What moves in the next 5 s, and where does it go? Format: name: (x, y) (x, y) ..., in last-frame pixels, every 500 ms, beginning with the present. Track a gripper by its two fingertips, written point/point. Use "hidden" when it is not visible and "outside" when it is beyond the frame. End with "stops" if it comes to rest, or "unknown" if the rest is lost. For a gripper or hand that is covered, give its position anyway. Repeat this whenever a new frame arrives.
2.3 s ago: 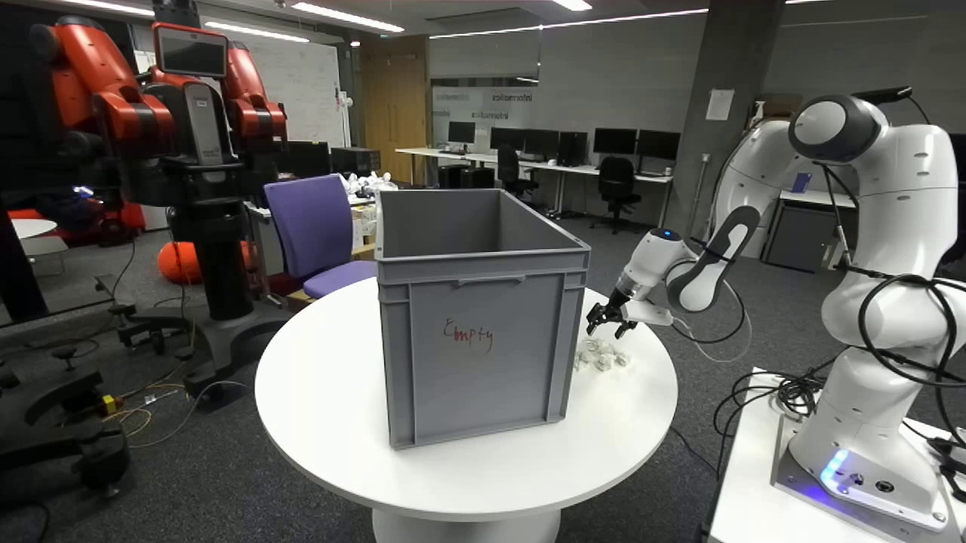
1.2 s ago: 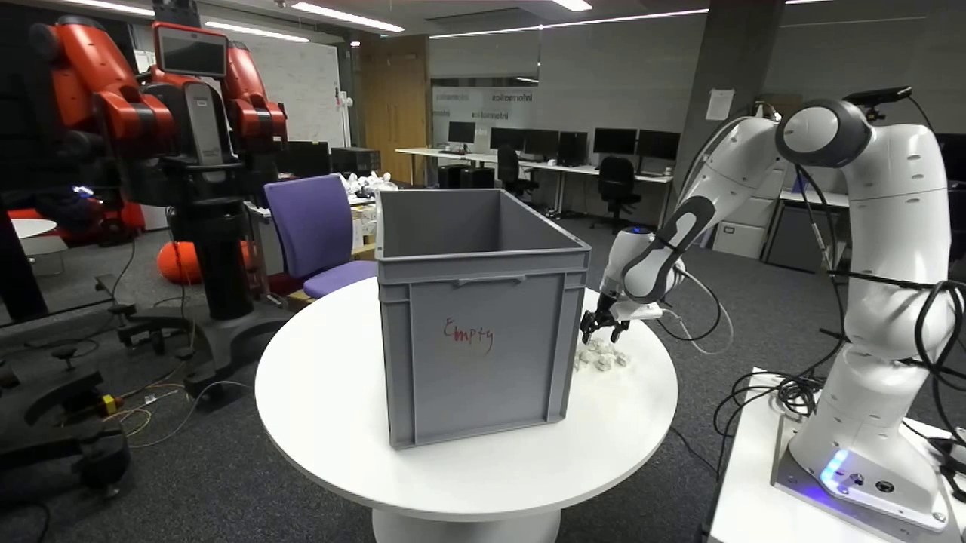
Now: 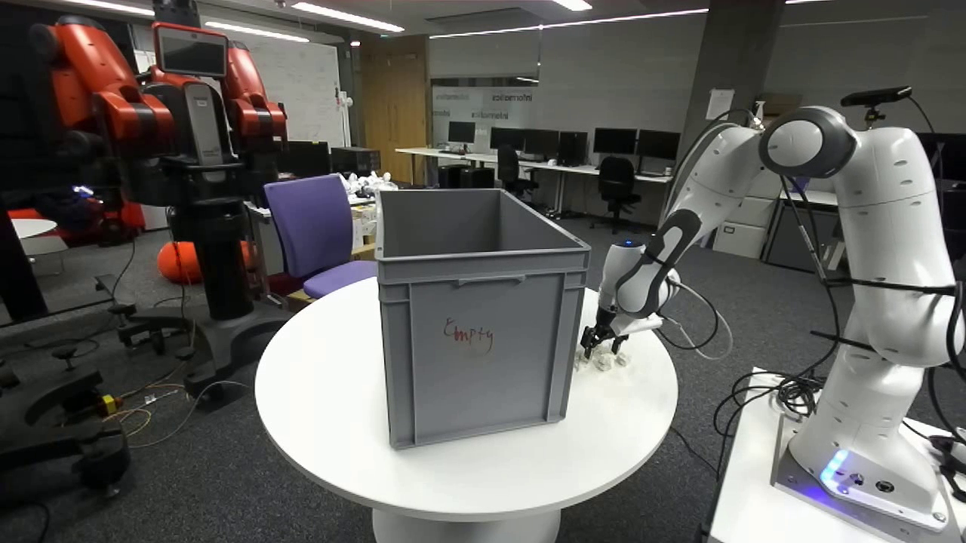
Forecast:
crumpled paper ball: (602, 362) (602, 360) (599, 351) (599, 329) (601, 274) (599, 215) (572, 183) (535, 198) hidden hidden hidden
gripper: (613, 352)/(589, 358) (608, 355)/(591, 360) (600, 358)/(597, 359) (597, 329)/(595, 329) (598, 276)/(596, 275) (596, 211)/(594, 211) (568, 181)/(566, 180) (533, 196)/(528, 193) (533, 209)/(510, 197) (554, 207)/(525, 193) (587, 226)/(558, 216)

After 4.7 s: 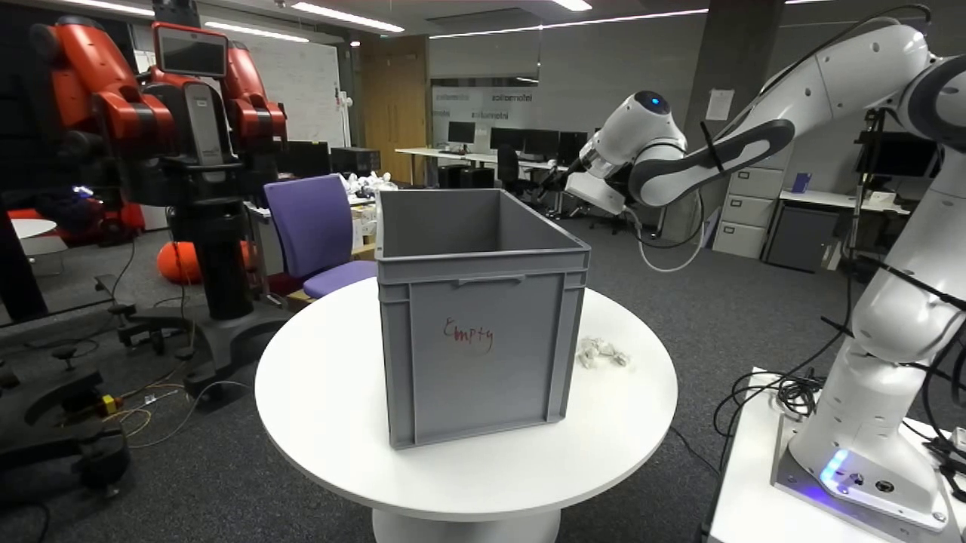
long crumpled paper wad: (598, 347) (598, 347) (598, 347) (598, 347) (598, 347) (598, 347) (598, 347) (598, 347) (597, 344) (596, 324) (593, 278)
gripper: (568, 212)/(540, 199) (601, 245)/(572, 237) (623, 279)/(594, 277) (617, 306)/(591, 305) (607, 316)/(582, 314) (607, 322)/(581, 322) (604, 332)/(579, 333) (605, 339)/(580, 341) (599, 343)/(585, 345) (594, 334)/(591, 334) (592, 294)/(590, 294)

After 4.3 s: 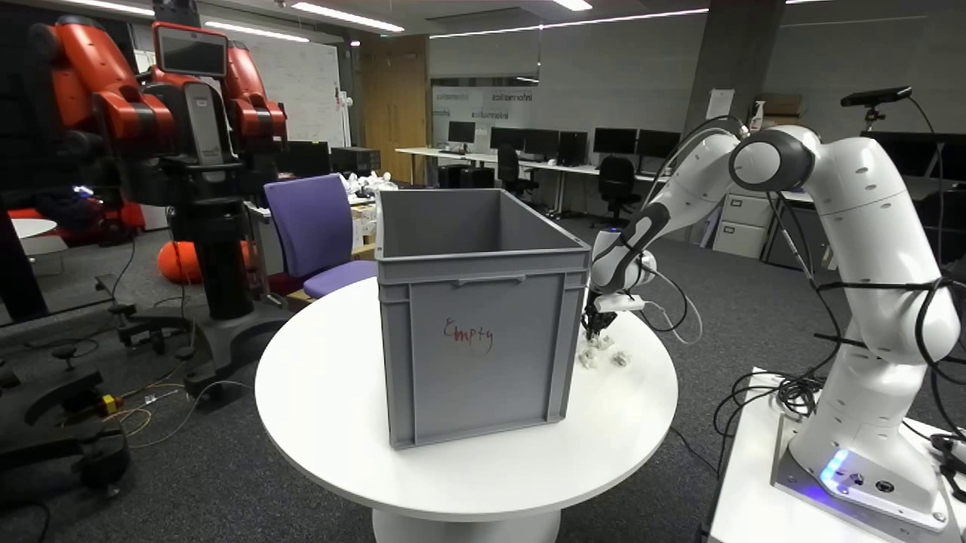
long crumpled paper wad: (596, 339) (594, 294) (592, 248) (589, 203) (571, 191) (546, 197) (525, 212) (512, 241) hidden hidden hidden
gripper: (594, 339)/(590, 339) (593, 311)/(591, 311) (590, 256)/(588, 256) (585, 203)/(584, 202) (566, 182)/(565, 182) (538, 196)/(537, 195) (520, 205)/(516, 203) (530, 203)/(509, 194) (553, 192)/(524, 179) (595, 215)/(565, 207) (626, 262)/(597, 262)

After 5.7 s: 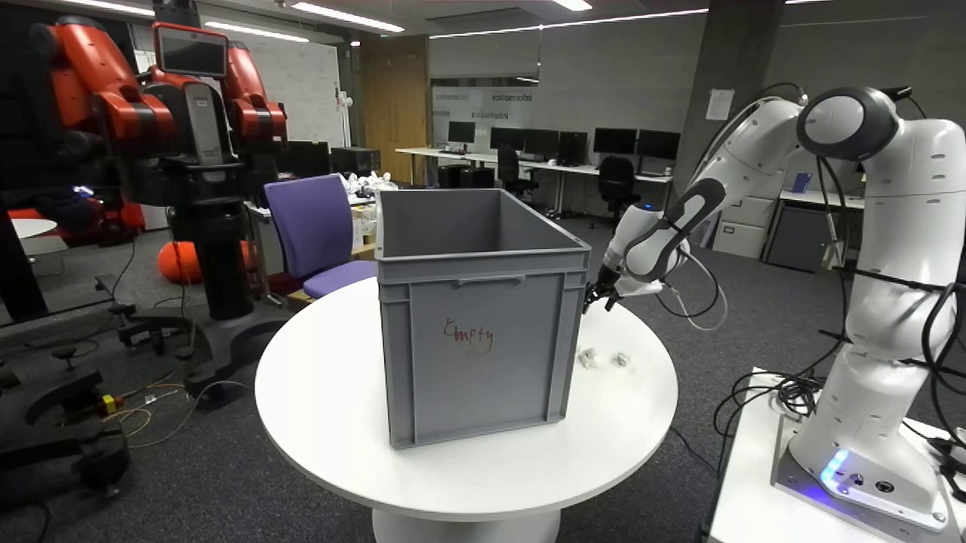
gripper: (606, 308)/(584, 311) (599, 320)/(578, 323) (593, 328)/(573, 332) (583, 336)/(563, 341) (578, 342)/(560, 348) (570, 342)/(563, 344) (569, 326)/(568, 327) (570, 286)/(569, 286) (577, 271)/(575, 271) stops

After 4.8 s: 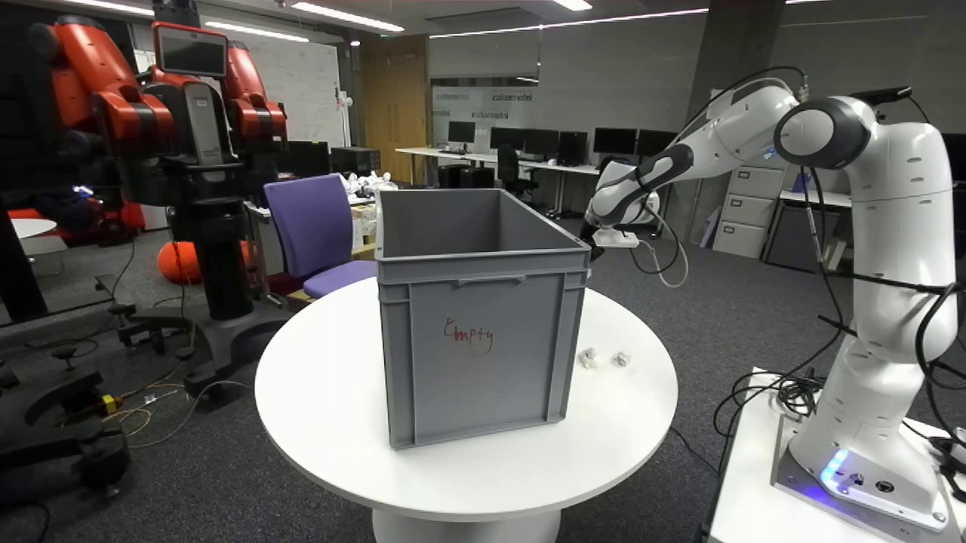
crumpled paper ball: hidden hidden hidden (562, 200) (538, 186) (519, 194) hidden hidden hidden hidden hidden
gripper: (577, 272)/(576, 272) (577, 270)/(576, 270) (575, 234)/(574, 234) (560, 194)/(558, 194) (531, 179)/(529, 179) (511, 190)/(509, 190) (515, 192)/(501, 190) (526, 187)/(506, 184) (569, 190)/(547, 188) (605, 238)/(585, 239) (596, 282)/(577, 282)

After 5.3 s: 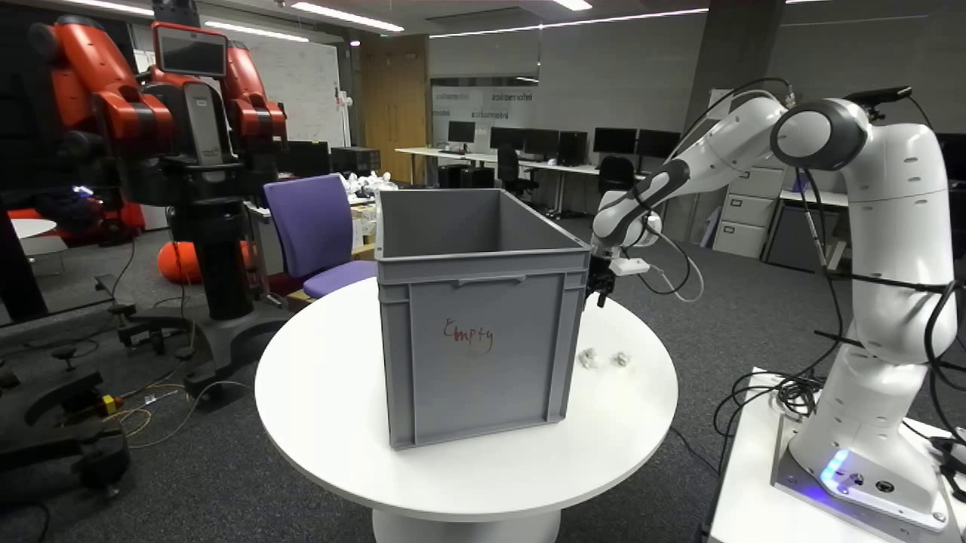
crumpled paper ball: (587, 357) (587, 357) (587, 357) (587, 357) (587, 357) (587, 357) (583, 341) (581, 299) (580, 254) (573, 236) (566, 217)
gripper: (600, 306)/(582, 310) (605, 315)/(588, 321) (602, 323)/(586, 330) (601, 338)/(587, 348) (599, 346)/(586, 356) (593, 355)/(587, 361) (587, 347)/(586, 348) (580, 299)/(578, 299) (586, 249)/(584, 250) (593, 219)/(591, 219) (578, 205)/(576, 205)

